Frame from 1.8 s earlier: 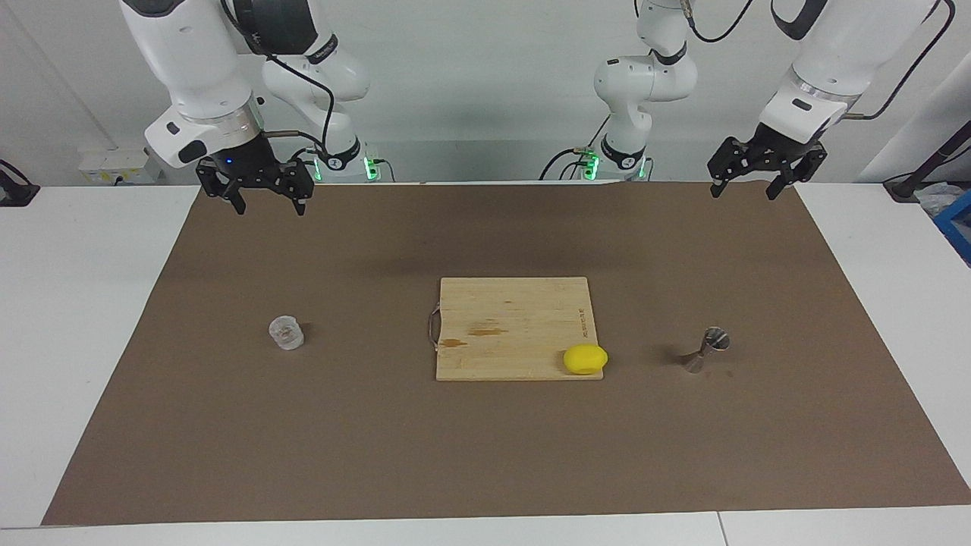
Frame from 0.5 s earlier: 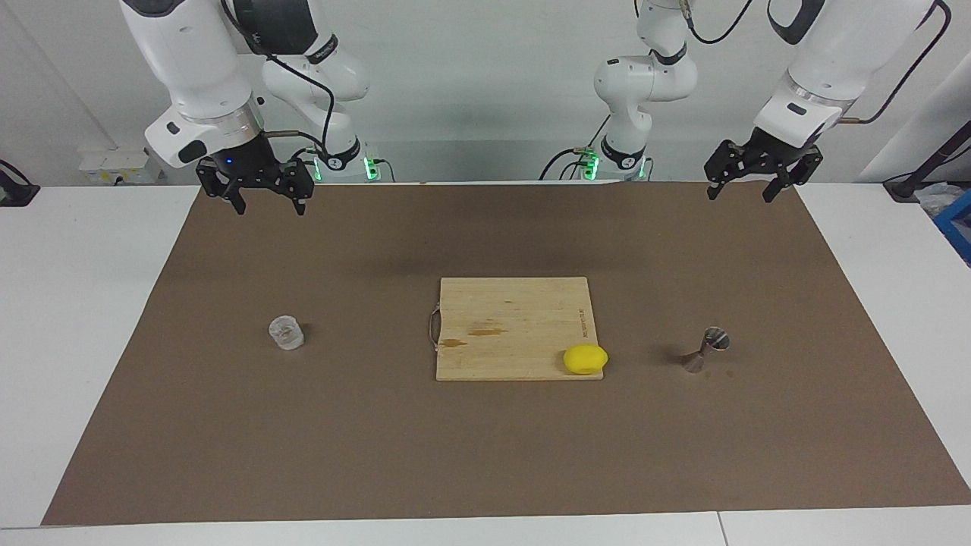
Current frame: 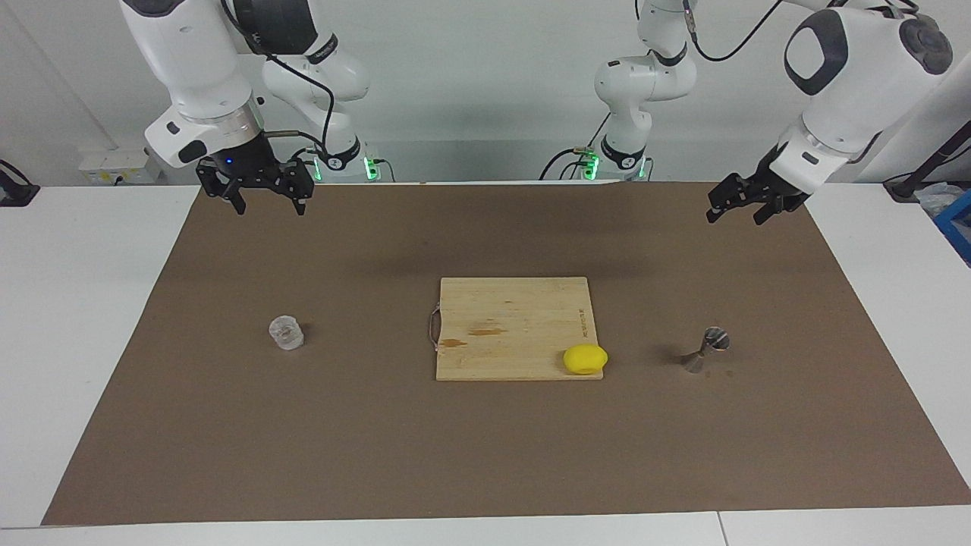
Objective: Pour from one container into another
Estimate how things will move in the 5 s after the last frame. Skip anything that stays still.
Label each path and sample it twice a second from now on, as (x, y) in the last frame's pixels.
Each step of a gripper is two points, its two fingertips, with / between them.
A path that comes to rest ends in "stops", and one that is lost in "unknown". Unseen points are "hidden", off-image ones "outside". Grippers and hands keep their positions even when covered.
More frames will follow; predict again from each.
robot's left gripper: (714, 221)/(757, 222) (724, 264)/(747, 253) (751, 299)/(732, 270) (757, 329)/(719, 298) (743, 340)/(703, 310) (743, 348)/(701, 321) (741, 351)/(699, 324) (740, 353)/(699, 328) (737, 354)/(699, 331) (738, 354)/(701, 333) (729, 353)/(706, 339)

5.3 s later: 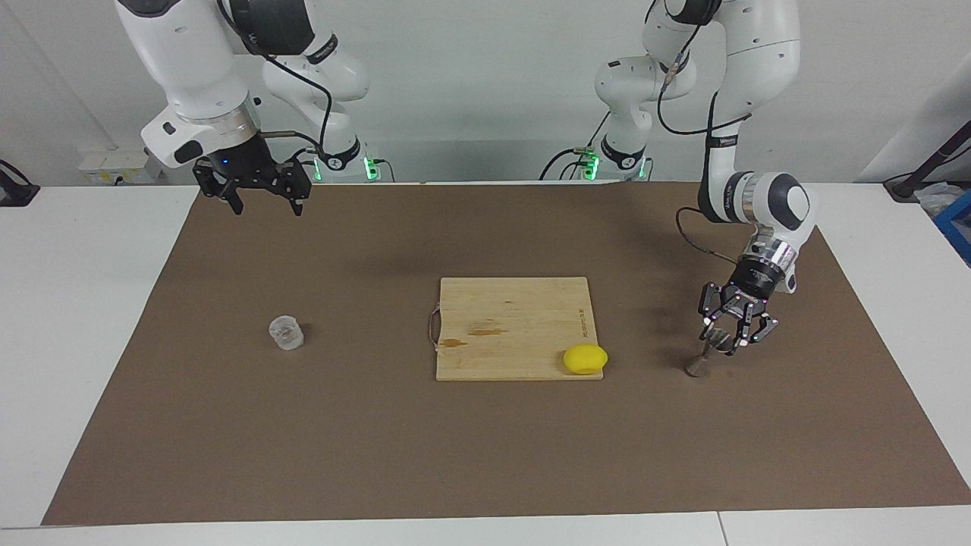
metal jigger: (707, 353) (660, 348) (565, 330) (509, 321) (480, 336) (465, 338) stops
robot's left gripper: (731, 354)/(708, 340) (676, 350)/(653, 332) (573, 332)/(553, 313) (524, 323)/(505, 304) (486, 346)/(469, 326) (467, 345)/(451, 326) (465, 345)/(450, 325) (466, 344)/(450, 324) (475, 347)/(449, 311) (475, 328)/(448, 292) (515, 321)/(486, 288)
robot's right gripper: (243, 210)/(297, 211) (243, 210)/(297, 211) (243, 210)/(297, 211) (242, 210)/(297, 211) (229, 210)/(284, 212) (228, 210)/(283, 213) (228, 210)/(283, 213) (228, 210)/(283, 213) (226, 211)/(279, 217) (229, 225)/(275, 241) (218, 248)/(244, 275)

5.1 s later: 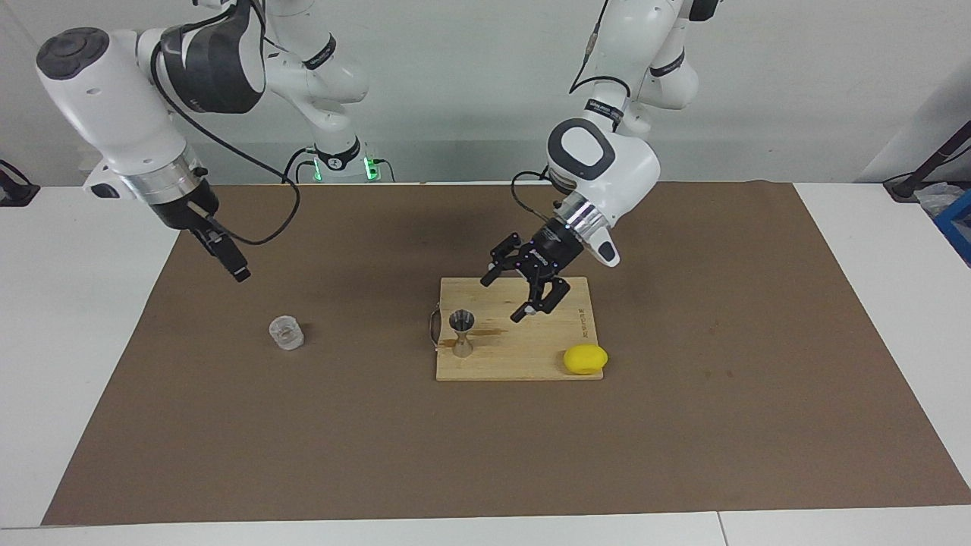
small clear cup: (285, 332) (285, 332) (285, 332) (285, 332) (285, 332) (285, 332) (285, 332) (285, 332) (287, 332) (292, 331) (335, 325)
robot's left gripper: (537, 327)/(506, 296) (663, 357)/(631, 331) (702, 346)/(697, 315) (697, 322)/(721, 298) (705, 273)/(746, 265) (709, 212)/(756, 206) (714, 200)/(762, 196) (712, 200)/(761, 197) (714, 203)/(762, 199) (701, 204)/(751, 202) (716, 204)/(765, 202)
robot's right gripper: (219, 254)/(238, 285) (218, 296)/(221, 334) (233, 324)/(232, 363) (246, 341)/(243, 380) (254, 333)/(249, 371) (265, 322)/(260, 360) (282, 317)/(276, 353) (285, 320)/(278, 357) (296, 323)/(290, 352) (299, 327)/(294, 347) (345, 320)/(340, 342)

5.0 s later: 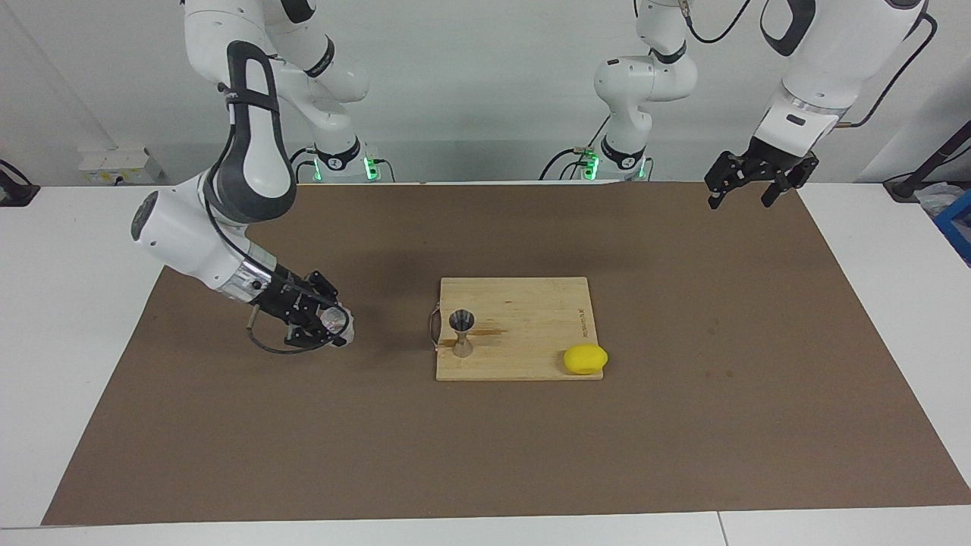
small clear cup: (338, 325) (358, 320) (400, 313) (417, 318) (421, 324) (427, 327) (434, 329) (431, 331) (435, 329) (432, 328) (427, 326)
robot's right gripper: (349, 320)/(344, 342) (374, 317)/(371, 339) (400, 312)/(400, 333) (418, 314)/(421, 335) (425, 320)/(430, 340) (431, 322)/(439, 341) (436, 325)/(447, 342) (434, 326)/(446, 343) (436, 325)/(449, 342) (436, 321)/(446, 338) (427, 321)/(432, 341)

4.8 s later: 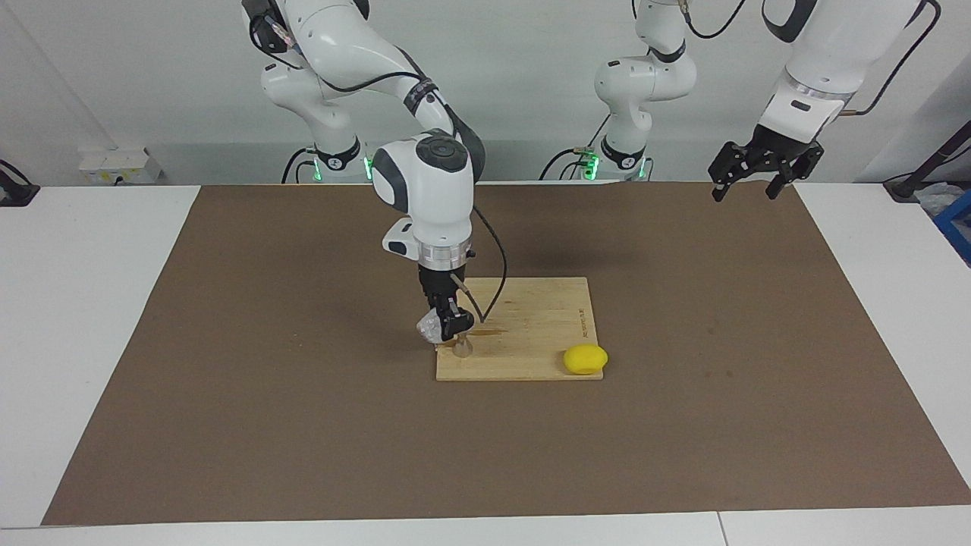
small clear cup: (434, 326) (417, 327) (352, 336) (325, 335) (302, 327) (289, 319) stops
robot's right gripper: (432, 320)/(440, 338) (421, 323)/(423, 344) (362, 334)/(358, 357) (325, 325)/(321, 346) (305, 318)/(301, 338) (300, 313)/(295, 333) (284, 302)/(276, 331) (268, 284)/(260, 315) (289, 274)/(306, 302) (275, 263)/(311, 278) (245, 224)/(295, 232)

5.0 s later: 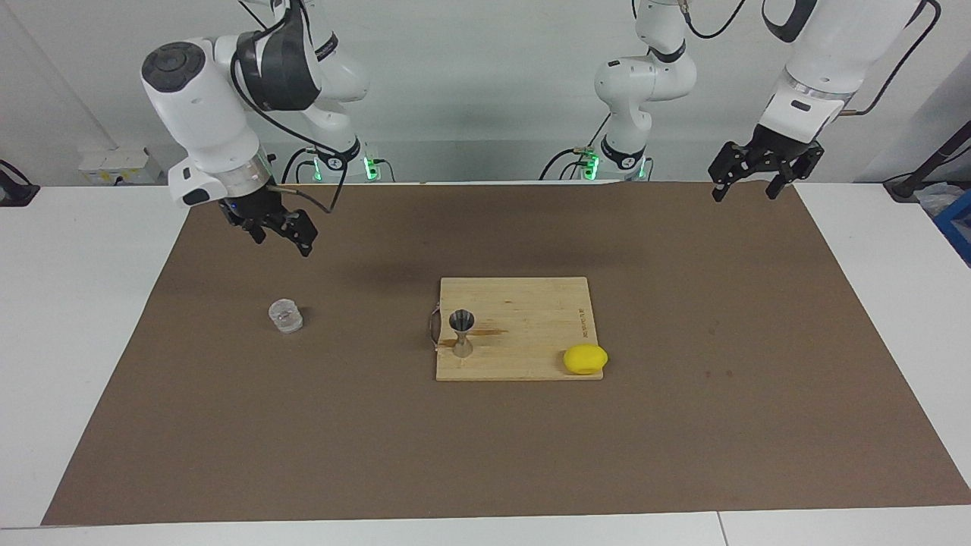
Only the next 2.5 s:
robot's right gripper: (247, 226)/(296, 234) (250, 196)/(305, 204) (253, 189)/(309, 195) (239, 188)/(295, 194) (239, 186)/(294, 192) (231, 186)/(286, 192)

